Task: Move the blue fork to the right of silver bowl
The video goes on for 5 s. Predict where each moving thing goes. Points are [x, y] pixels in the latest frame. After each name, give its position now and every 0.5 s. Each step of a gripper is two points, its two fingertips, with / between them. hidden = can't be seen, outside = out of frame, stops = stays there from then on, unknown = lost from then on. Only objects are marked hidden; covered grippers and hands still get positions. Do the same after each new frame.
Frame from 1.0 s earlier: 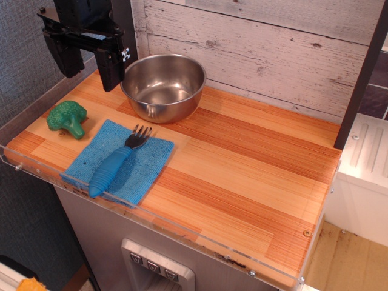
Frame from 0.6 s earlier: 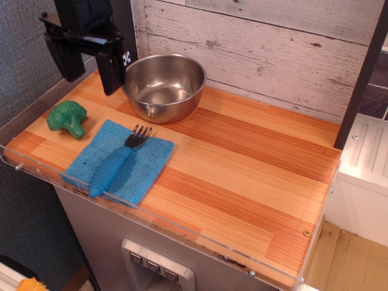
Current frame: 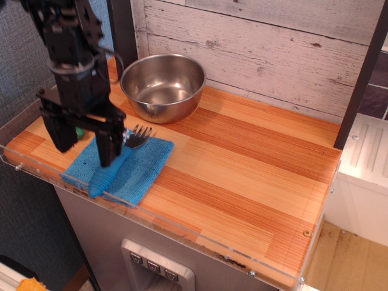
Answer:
blue-handled fork: [117, 163] [114, 160] [111, 160] [119, 144] [163, 128] [207, 137] [229, 143] [239, 133] stops
black robot gripper: [67, 149]/[109, 164] [72, 172]/[109, 189] [81, 176]/[104, 186] [86, 159]/[110, 170] [127, 138]/[153, 151] [179, 150]/[203, 162] [205, 159]/[227, 169] [211, 149]/[235, 161] [199, 151]/[237, 167] [138, 113]/[182, 131] [99, 117]/[141, 134]

